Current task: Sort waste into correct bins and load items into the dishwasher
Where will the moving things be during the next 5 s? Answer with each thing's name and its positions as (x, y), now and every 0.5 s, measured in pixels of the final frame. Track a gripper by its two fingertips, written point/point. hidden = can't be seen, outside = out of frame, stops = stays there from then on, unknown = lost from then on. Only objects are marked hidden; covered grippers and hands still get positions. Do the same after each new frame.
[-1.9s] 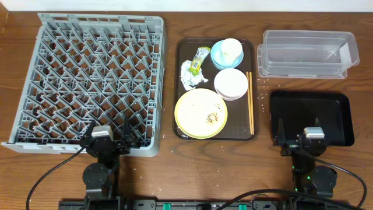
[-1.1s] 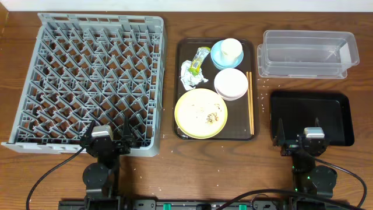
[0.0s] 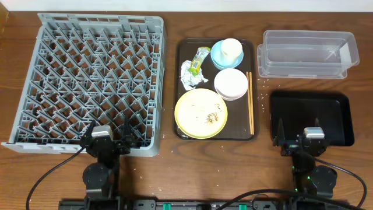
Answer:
robot's left gripper: (96, 115)/(127, 114) (96, 115)/(127, 114) (96, 115)/(127, 114) (96, 115)/(127, 114) (96, 115)/(127, 114) (96, 115)/(127, 114) (96, 115)/(127, 114) (96, 115)/(128, 114) (116, 114)/(142, 117) (116, 108)/(142, 117) (126, 96)/(152, 104)

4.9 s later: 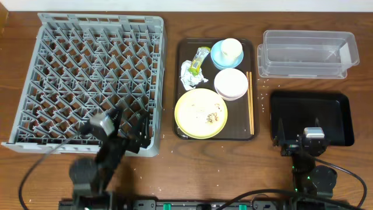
robot's left gripper: (124, 102)/(150, 112) (140, 58)/(163, 61) (162, 48)/(174, 56) (164, 64)/(191, 72) (171, 54)/(199, 64) (123, 45)/(153, 42) (45, 66)/(74, 47) (23, 77)/(49, 53) stops
robot's right gripper: (281, 120)/(315, 119) (281, 120)/(314, 119) (281, 120)/(314, 119) (281, 120)/(314, 119) (281, 120)/(314, 119) (283, 118)/(317, 118) (281, 126)/(320, 113) (327, 110)/(350, 103) (267, 28)/(294, 23) (179, 58)/(199, 45) (171, 78)/(191, 73)

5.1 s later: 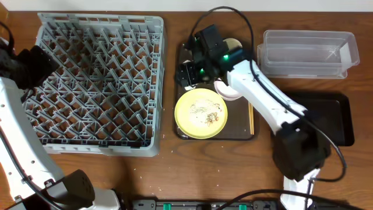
crumpled white napkin: (192, 75) (192, 75) (192, 75) (190, 73) (189, 71) (204, 35) (279, 34) (312, 64) stops
robot's right gripper: (177, 80)/(197, 75) (185, 82)/(201, 79) (179, 81)/(193, 78) (184, 87)/(192, 85) (185, 65)/(185, 65) (205, 36)/(205, 36) (286, 19)/(286, 19) (290, 11)/(311, 31) (214, 18)/(236, 28) (177, 49)/(201, 56) (181, 62)/(199, 70)

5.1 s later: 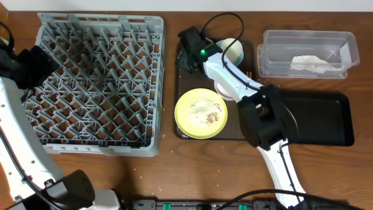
robot's right gripper: (181, 61)/(199, 70) (185, 58)/(199, 66) (191, 63)/(197, 65) (191, 59)/(191, 59) (269, 30)/(269, 30) (301, 32)/(307, 52) (263, 9)/(278, 28) (206, 50)/(229, 57) (188, 73)/(216, 73) (184, 91)/(212, 84) (226, 53)/(257, 57)

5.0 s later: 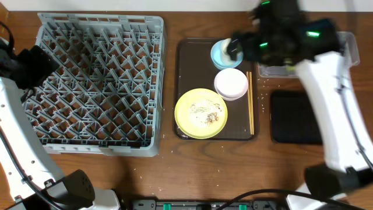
robot's left gripper: (23, 77)/(49, 53) (73, 53)/(93, 34) (174, 57)/(202, 59) (225, 52)/(253, 68) (236, 67)/(258, 80) (244, 84)/(260, 96) (243, 92)/(250, 97) (248, 91)/(249, 92) (250, 59)/(251, 59) (236, 54)/(251, 62) (243, 80)/(258, 90)
robot's right gripper: (226, 53)/(257, 57) (286, 42)/(320, 55) (317, 35)/(352, 51) (338, 36)/outside (337, 45)/outside (337, 53)/outside (339, 53)/outside stops

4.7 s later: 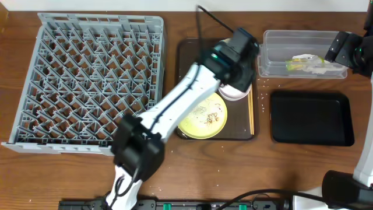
pale pink bowl: (234, 85) (233, 85) (233, 86) (232, 87) (231, 88) (233, 87) (227, 84) (216, 78) (202, 62) (186, 41) (142, 29)
robot's left gripper: (245, 67)/(259, 77) (243, 82)/(257, 92) (248, 94)/(259, 102) (251, 98)/(256, 101) (250, 95)/(250, 96) (256, 95)/(257, 95) (250, 80)/(250, 80) (236, 66)/(237, 66) (213, 52)/(213, 52) (195, 23)/(196, 23) (135, 6)/(135, 5)

